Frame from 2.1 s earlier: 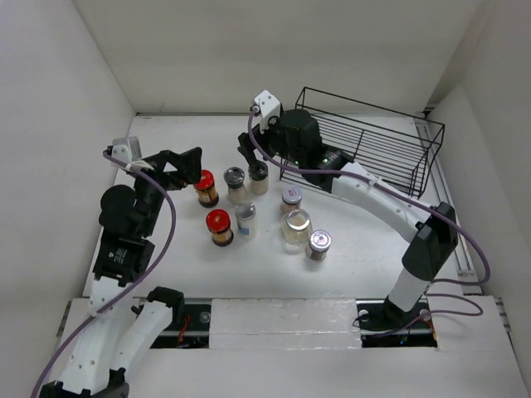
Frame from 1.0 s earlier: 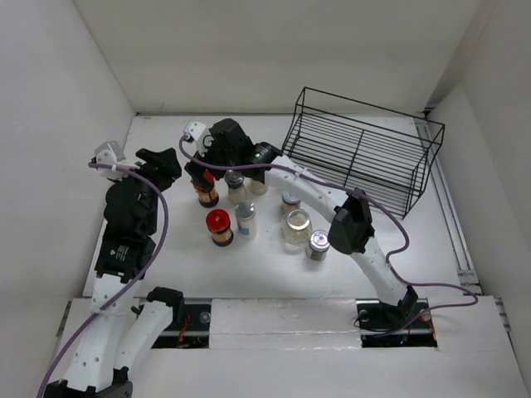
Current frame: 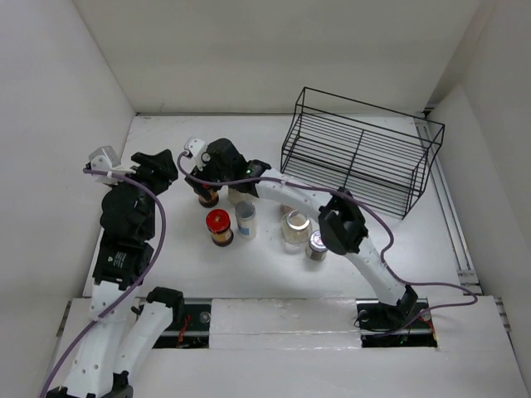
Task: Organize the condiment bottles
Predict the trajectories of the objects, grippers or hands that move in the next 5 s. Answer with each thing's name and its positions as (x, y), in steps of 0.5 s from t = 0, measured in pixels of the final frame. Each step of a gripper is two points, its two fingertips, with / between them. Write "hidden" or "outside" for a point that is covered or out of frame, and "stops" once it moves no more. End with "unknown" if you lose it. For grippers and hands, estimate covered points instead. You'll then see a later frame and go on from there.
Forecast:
red-lidded sauce jar: (205, 188) (207, 188) (285, 69) (325, 87) (321, 100) (314, 106) stops
tall shaker with blue label: (246, 220) (246, 220) (246, 220) (246, 220) (246, 220) (246, 220) (246, 220) (246, 219) (254, 201) (305, 132) (350, 86)
robot's left gripper: (148, 161)/(166, 150) (142, 162)/(160, 150) (147, 161)/(166, 149) (152, 159)/(171, 148) (155, 157)/(174, 147) (156, 157)/(175, 148) (157, 157)/(177, 148) (160, 157)/(179, 148) stops
robot's right gripper: (195, 192)/(207, 172) (195, 188)/(207, 172) (269, 65)/(290, 53) (317, 72)/(339, 66) (310, 91)/(329, 85) (303, 91)/(329, 82) (256, 173)/(275, 152) (243, 218)/(255, 193) (246, 209)/(256, 193) (339, 81)/(362, 75) (343, 80)/(363, 75)

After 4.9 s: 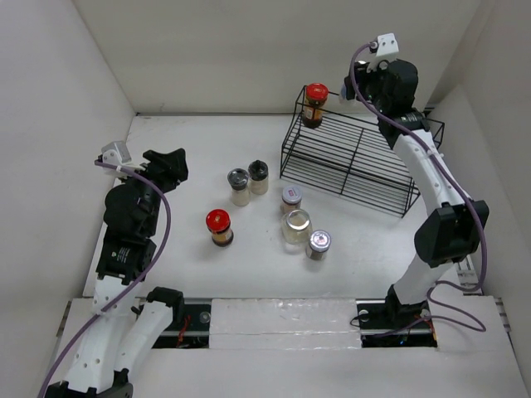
tall shaker with blue label: (352, 84) (342, 95) (336, 111) stops
bottle with black spout cap: (258, 177) (258, 177) (258, 177) (258, 177) (258, 177) (259, 175) (263, 161) (350, 108) (372, 100) (363, 109) (354, 119)
robot's left gripper: (162, 157)/(181, 148) (162, 157)/(181, 148) (161, 157)/(181, 149) (162, 157)/(182, 148) (163, 157)/(183, 149) (163, 157)/(183, 149) (168, 155)/(190, 148) (195, 152)/(221, 153) stops
robot's right gripper: (345, 79)/(366, 75) (337, 91)/(356, 86) (327, 101)/(349, 95) (297, 106)/(305, 101) (259, 159)/(270, 149) (254, 166)/(261, 160) (261, 148)/(264, 145) (368, 63)/(374, 62) (377, 82)/(383, 81) (366, 88)/(371, 87) (350, 101)/(366, 99)

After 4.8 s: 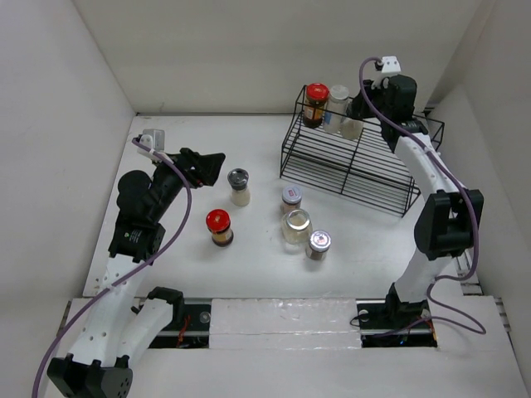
grinder with dark gray top: (239, 187) (239, 187) (230, 191) (222, 195) (221, 197) (223, 197) (250, 150) (352, 84) (367, 98) (381, 111) (385, 118)
robot's left gripper: (197, 152)/(223, 153) (195, 152)/(221, 152) (180, 156)/(204, 151) (180, 157)/(204, 151) (174, 158)/(198, 152) (170, 159)/(194, 152) (171, 159)/(195, 152) (173, 159)/(196, 152) stops
robot's right gripper: (354, 100)/(361, 100) (346, 92)/(367, 88) (230, 191)/(244, 170) (225, 184)/(241, 164) (218, 195)/(231, 173) (212, 202)/(222, 182) (225, 173)/(236, 159) (361, 71)/(385, 67) (384, 90)/(406, 89) (377, 104)/(398, 103) (372, 114)/(392, 115)

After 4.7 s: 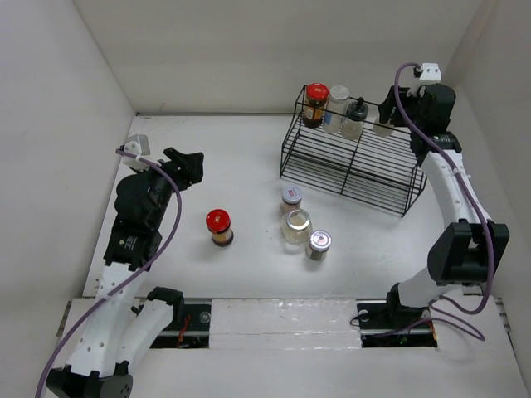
red-lidded sauce jar: (220, 227) (220, 227) (220, 227) (219, 227) (216, 226) (220, 218) (261, 156) (295, 139) (310, 128) stops
robot's right gripper: (379, 106)/(400, 106) (369, 113)/(394, 115) (339, 102)/(348, 99) (234, 226)/(245, 198) (207, 233)/(215, 205) (202, 233)/(209, 214) (253, 139)/(269, 124) (295, 121)/(313, 112) (293, 119)/(316, 108) (284, 149)/(311, 136) (286, 221)/(310, 206)

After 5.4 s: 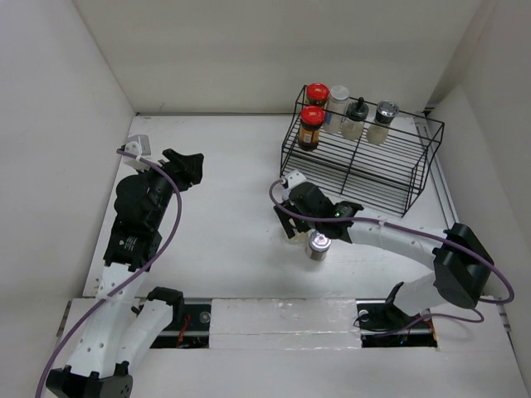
wide clear glass jar: (296, 226) (311, 176) (337, 147) (343, 138) stops
small white-lidded spice jar: (291, 200) (291, 200) (291, 200) (291, 200) (291, 200) (291, 200) (311, 188) (342, 169) (373, 150) stops
robot's left gripper: (181, 159)/(200, 154) (182, 159)/(201, 154) (183, 159)/(203, 154) (184, 159)/(205, 155) (186, 159)/(207, 155) (187, 159)/(208, 154) stops
robot's right gripper: (285, 225)/(307, 212) (296, 193)/(317, 181) (344, 122)/(369, 118) (334, 129)/(357, 124) (329, 125)/(359, 120) (283, 191)/(306, 176) (281, 202)/(301, 190) (298, 179)/(316, 170) (378, 130)/(402, 129) (365, 142)/(386, 141) (355, 130)/(387, 127)

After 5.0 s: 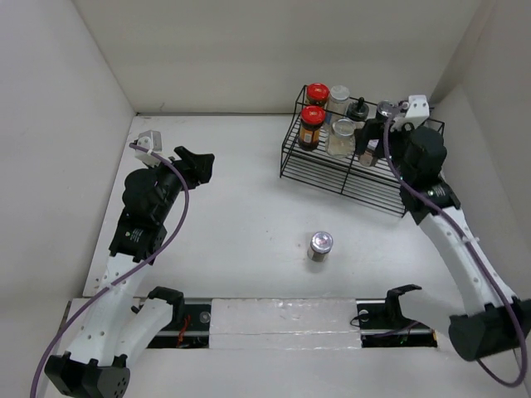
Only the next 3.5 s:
small white-lidded spice jar: (320, 246) (320, 246) (320, 246) hidden hidden (405, 153) (403, 159) (403, 161)
robot's right gripper: (355, 130)/(387, 127) (311, 228)/(334, 213) (308, 248)/(328, 234) (321, 221)/(340, 212) (387, 133)/(414, 134) (399, 138)/(423, 141) (394, 141)/(424, 147) (376, 127)/(409, 120)

